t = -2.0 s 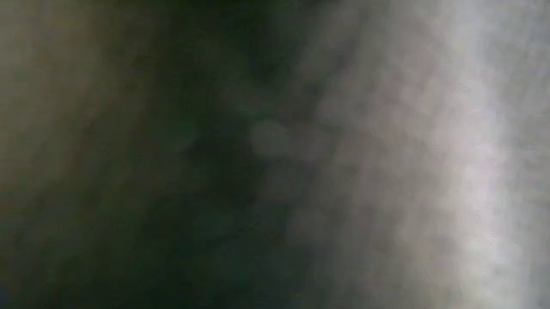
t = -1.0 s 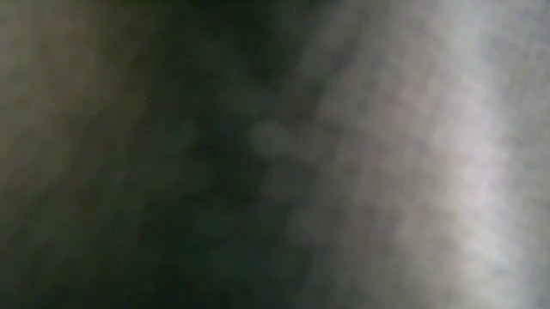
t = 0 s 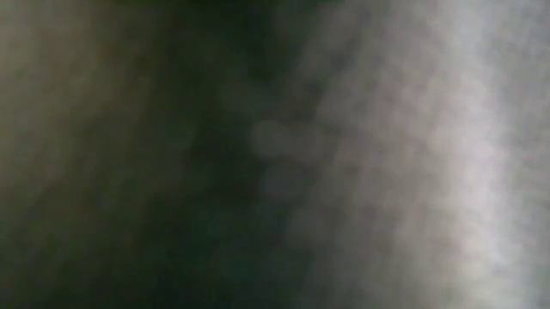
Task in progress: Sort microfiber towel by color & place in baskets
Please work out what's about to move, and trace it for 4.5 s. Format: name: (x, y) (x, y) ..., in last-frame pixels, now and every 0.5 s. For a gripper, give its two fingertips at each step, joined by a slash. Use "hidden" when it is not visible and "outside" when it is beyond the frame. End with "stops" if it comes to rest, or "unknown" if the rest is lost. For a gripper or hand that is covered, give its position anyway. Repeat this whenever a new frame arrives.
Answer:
light blue microfiber towel with teal trim: (277, 157) (277, 157) (275, 154) (266, 154) (201, 151) (169, 103) (146, 51) (120, 59) (116, 77) (125, 99)
black robot gripper: outside outside outside outside (176, 106)/(189, 100) (163, 67)/(174, 64) (152, 32)/(160, 33) (131, 46)/(137, 48) (127, 67)/(132, 68) (135, 93)/(140, 92)

